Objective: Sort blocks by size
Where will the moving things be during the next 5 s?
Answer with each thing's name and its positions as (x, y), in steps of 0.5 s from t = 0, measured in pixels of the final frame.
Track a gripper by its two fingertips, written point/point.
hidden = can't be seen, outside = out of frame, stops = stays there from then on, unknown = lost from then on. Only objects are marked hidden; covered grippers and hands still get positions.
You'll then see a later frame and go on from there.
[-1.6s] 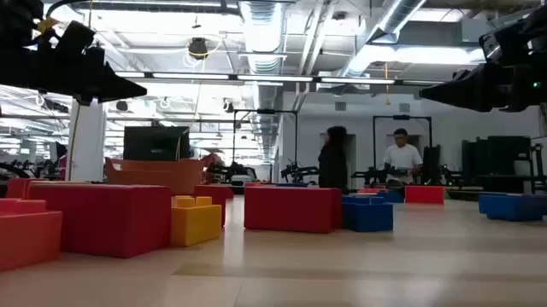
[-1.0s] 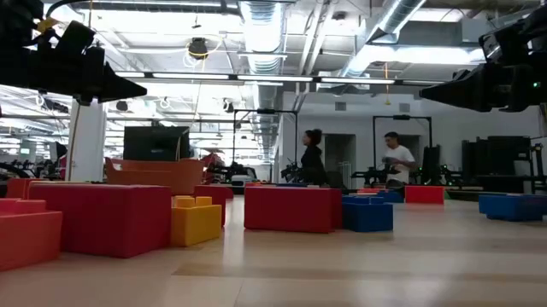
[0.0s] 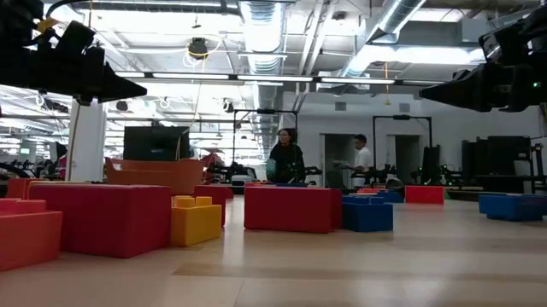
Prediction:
small red block: (24, 191) (24, 191) (24, 191) (24, 191) (24, 191) (24, 191) (24, 191) (24, 191) (25, 191) (26, 191) (59, 172)
robot's left gripper: (145, 98)/(145, 98) (145, 98)/(145, 98) (148, 78)/(148, 78) (143, 61)/(143, 61) (162, 90)/(162, 90) (125, 122)/(124, 119) (61, 144)/(38, 147) (36, 165)/(3, 172) (31, 180)/(6, 189) (22, 190)/(2, 198) (48, 178)/(39, 182)
robot's right gripper: (423, 96)/(420, 96) (423, 96)/(420, 96) (421, 94)/(419, 94) (424, 49)/(422, 54) (404, 57)/(403, 62) (370, 101)/(366, 111) (367, 113)/(362, 123) (364, 125)/(360, 132) (361, 120)/(357, 128) stops

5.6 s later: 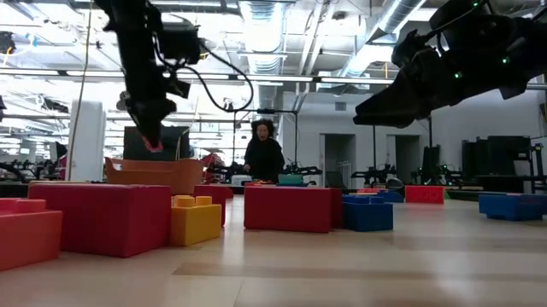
robot's left gripper: (151, 142)/(155, 146) (128, 166)/(134, 170) (167, 145)/(174, 150) (240, 146)/(247, 148) (248, 175)/(258, 178) (246, 191)/(257, 193) (247, 186)/(252, 190) (233, 177)/(224, 183) (222, 168)/(204, 171) (228, 182)/(204, 181) (222, 193)/(203, 193)
robot's right gripper: (354, 112)/(352, 122) (344, 123)/(343, 130) (342, 126)/(341, 133) (338, 121)/(338, 128) (344, 130)/(342, 136) (343, 128)/(340, 134) (343, 129)/(341, 135) stops

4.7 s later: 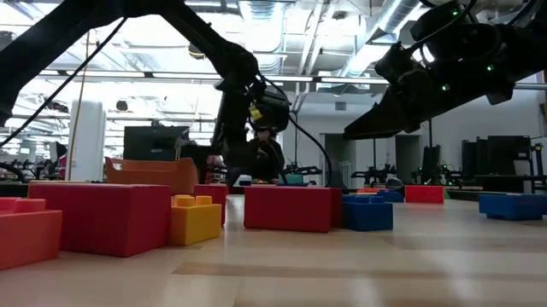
long red-orange block: (215, 191) (214, 191) (229, 145) (119, 93) (9, 41) hidden hidden hidden hidden hidden hidden
robot's left gripper: (225, 189)/(200, 188) (217, 190)/(206, 190) (229, 146)/(221, 145) (147, 90)/(142, 80) outside outside outside outside outside outside (30, 117)/outside

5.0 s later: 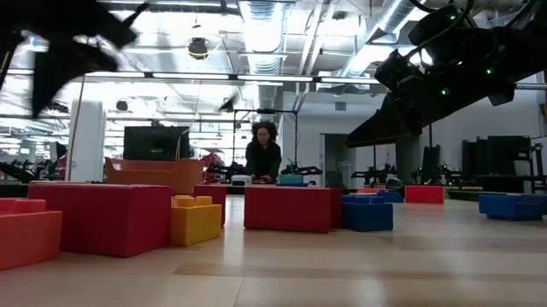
long yellow block: (62, 194) (62, 194) (62, 195) (65, 195) (71, 154) (27, 20) hidden hidden hidden hidden hidden
large red block: (293, 209) (293, 209) (295, 209) (307, 207) stops
robot's left gripper: (30, 117)/outside (110, 156)/(72, 156) (101, 172)/(35, 173) (85, 192)/(32, 200) (70, 151)/(46, 151) outside outside outside (65, 90)/(12, 36) outside outside
robot's right gripper: (346, 140)/(346, 145) (347, 142)/(347, 147) (348, 143)/(347, 147) (348, 143)/(347, 147) (347, 143)/(347, 148) (349, 146)/(348, 151) (348, 146)/(348, 150) (347, 141)/(346, 146) (348, 144)/(349, 147) (351, 150)/(354, 152) (347, 146)/(352, 148)

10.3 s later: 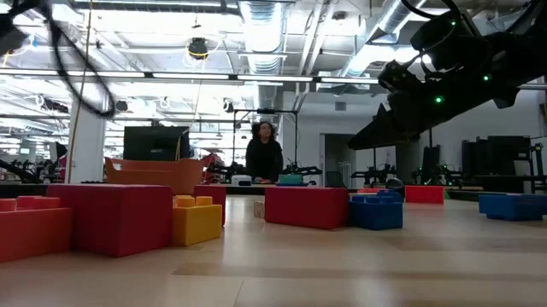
large dark red block: (109, 219) (109, 219) (109, 219) (109, 219) (109, 219) (109, 219) (109, 219) (109, 219) (109, 219) (118, 218) (161, 211)
yellow studded block: (193, 221) (193, 221) (193, 221) (193, 221) (193, 221) (193, 221) (193, 221) (193, 221) (193, 221) (199, 220) (229, 216)
robot's left gripper: outside outside outside outside outside outside outside outside (53, 163)/outside (61, 178)/outside (124, 208)/(75, 216)

